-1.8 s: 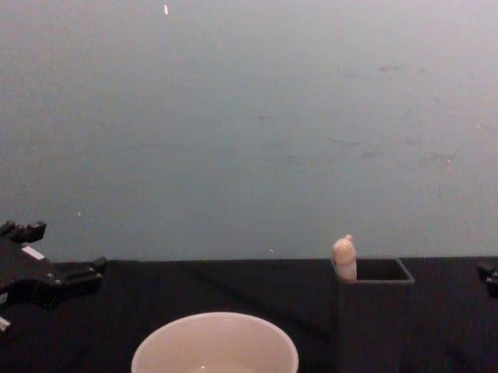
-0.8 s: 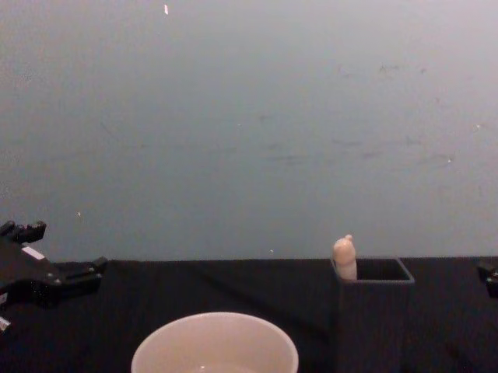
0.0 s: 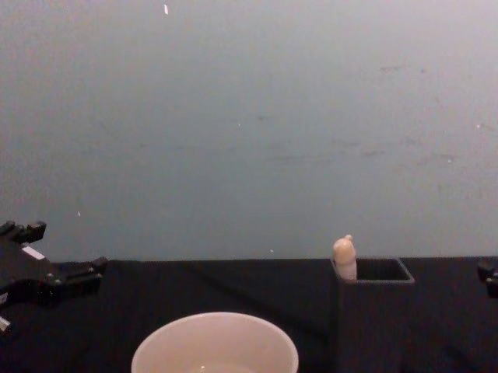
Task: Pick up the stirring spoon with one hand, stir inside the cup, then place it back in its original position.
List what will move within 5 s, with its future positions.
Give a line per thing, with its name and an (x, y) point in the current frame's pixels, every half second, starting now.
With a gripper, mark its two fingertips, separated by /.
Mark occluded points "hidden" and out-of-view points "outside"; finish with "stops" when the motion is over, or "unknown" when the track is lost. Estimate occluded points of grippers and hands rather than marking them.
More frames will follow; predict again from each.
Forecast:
robot's right gripper: (486, 270)/outside (485, 266)/outside (462, 244)/outside (415, 276)/(457, 238) (356, 291)/(400, 246) (322, 287)/(367, 241) (308, 291)/(353, 244) (307, 289)/(353, 242) (314, 280)/(344, 249) (327, 269)/(338, 258) (328, 269)/(338, 259)

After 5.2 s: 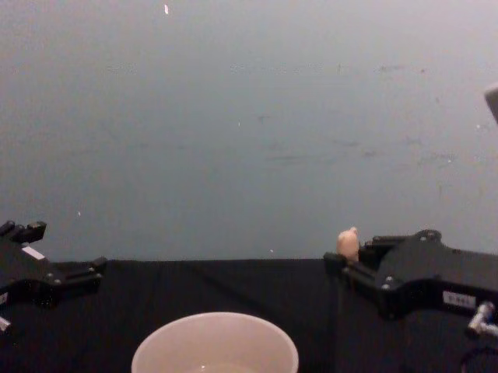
spoon with beige handle: (352, 313) (363, 263) (377, 194) (326, 203) (276, 212) (240, 259) (230, 306) (233, 319) (247, 321) (254, 327) (234, 339)
robot's right gripper: (331, 263)/(341, 253) (350, 210)/(360, 203) (373, 133)/(384, 129) (367, 84)/(379, 82) (279, 119)/(292, 116) (234, 197)/(247, 191) (220, 251)/(233, 243) (222, 263)/(235, 255) (240, 263)/(253, 254) (252, 267)/(264, 258) (225, 277)/(239, 268)

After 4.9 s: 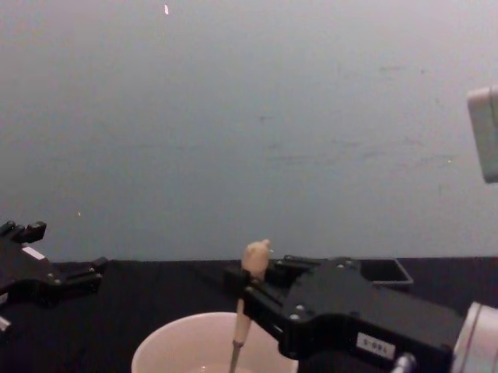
spoon with beige handle: (240, 337) (209, 344) (206, 321) (234, 312) (231, 318) (221, 328) (210, 327) (219, 313) (234, 306) (251, 310) (240, 333)
robot's right gripper: (234, 274)/(247, 264) (200, 283)/(214, 273) (196, 262)/(210, 254) (225, 252)/(238, 244) (242, 255)/(254, 247) (228, 265)/(241, 256) (201, 267)/(215, 258) (204, 250)/(218, 242) (230, 245)/(243, 238) (244, 248)/(257, 241) (234, 269)/(248, 260)

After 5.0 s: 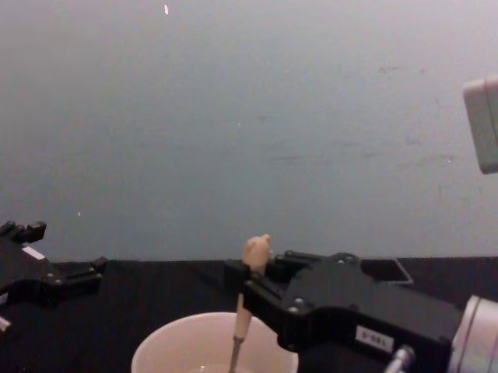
spoon with beige handle: (240, 333) (216, 332) (227, 314) (238, 283) (265, 221) (332, 143) (382, 159) (381, 205) (370, 263) (362, 300) (362, 304)
robot's right gripper: (234, 269)/(248, 260) (209, 268)/(222, 260) (215, 253)/(228, 245) (231, 243)/(244, 236) (256, 158)/(270, 153) (336, 67)/(349, 65) (389, 95)/(402, 92) (379, 143)/(391, 139) (362, 203)/(374, 199) (352, 246)/(364, 240) (352, 250)/(364, 244)

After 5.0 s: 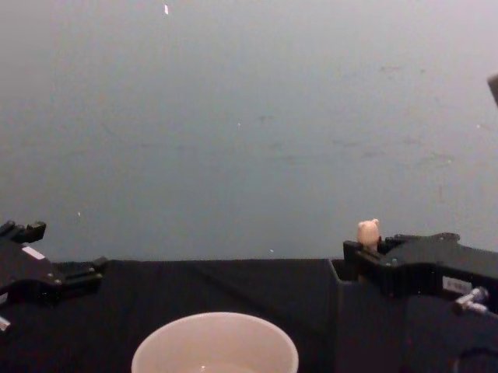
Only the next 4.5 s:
spoon with beige handle: (362, 304) (351, 305) stops
robot's right gripper: (352, 250)/(364, 244) (338, 252)/(372, 238) (328, 257)/(384, 233) (362, 138)/(422, 130) (418, 240)/(482, 226) (417, 303)/(478, 283) (417, 299)/(478, 280) stops

